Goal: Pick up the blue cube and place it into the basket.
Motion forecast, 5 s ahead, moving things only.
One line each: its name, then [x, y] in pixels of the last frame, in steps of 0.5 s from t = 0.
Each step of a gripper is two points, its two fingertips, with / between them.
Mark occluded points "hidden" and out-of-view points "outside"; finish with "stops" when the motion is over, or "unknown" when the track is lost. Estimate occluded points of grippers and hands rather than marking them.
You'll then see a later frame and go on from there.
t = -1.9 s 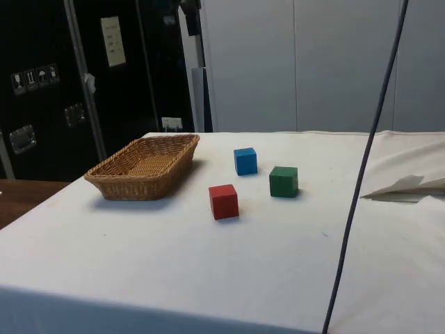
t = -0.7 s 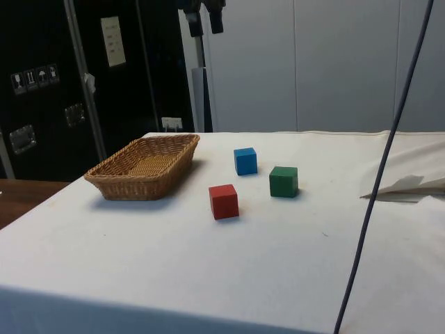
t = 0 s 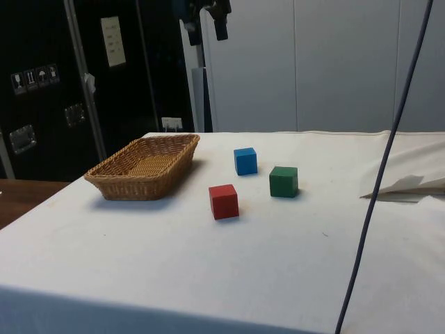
black two-finger gripper: [196, 44]/[222, 39] [195, 53]/[225, 46] [194, 62]/[227, 52] [194, 74]/[229, 63] [194, 88]/[232, 76] [195, 101]/[234, 89] [194, 111]/[233, 101] [195, 121]/[235, 113] [201, 125]/[241, 118] [209, 128]/[249, 118] [216, 134]/[254, 125]

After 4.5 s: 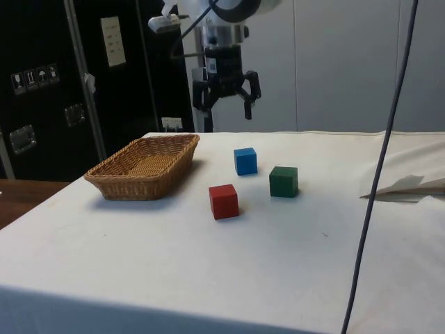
blue cube: [245, 161] [245, 161] [245, 161] [245, 161] [245, 161] [245, 161] [246, 161] [247, 158] [242, 145] [238, 128] [236, 112]
black two-finger gripper: [209, 128]/[249, 118] [216, 134]/[254, 125] [223, 140]/[260, 132] [226, 148]/[263, 141] [228, 157]/[264, 150] [229, 162]/[265, 155] [230, 163]/[264, 156] [235, 162]/[257, 157] [230, 148]/[253, 143] [226, 132]/[249, 125] [223, 116]/[246, 108]

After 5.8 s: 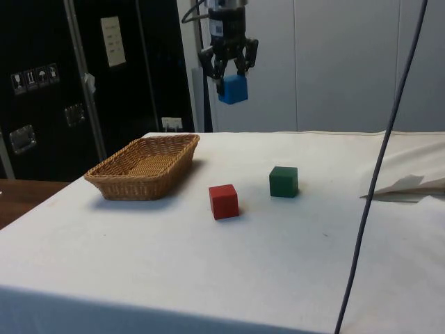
blue cube: [233, 89] [229, 84] [223, 88] [218, 90] [207, 87] [196, 84] [186, 83] [175, 97] [163, 109] [156, 123] [148, 137]
black two-finger gripper: [220, 94]/[242, 83] [217, 89]/[238, 79] [211, 93]/[230, 83] [207, 96]/[224, 85] [198, 92]/[213, 81] [188, 89]/[202, 78] [178, 88]/[191, 78] [167, 102]/[179, 90] [156, 115]/[168, 103] [150, 128]/[160, 117] [143, 142]/[153, 130]

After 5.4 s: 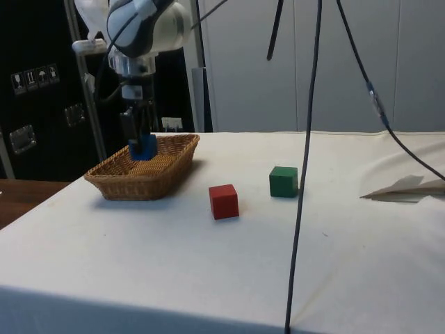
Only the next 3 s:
blue cube: [143, 148] [143, 161] stops
black two-finger gripper: [137, 153]/[147, 141] [137, 166]/[147, 154] [137, 167]/[148, 154] [132, 164]/[149, 150] [126, 150]/[144, 138] [126, 129]/[144, 120] [126, 116]/[143, 109]

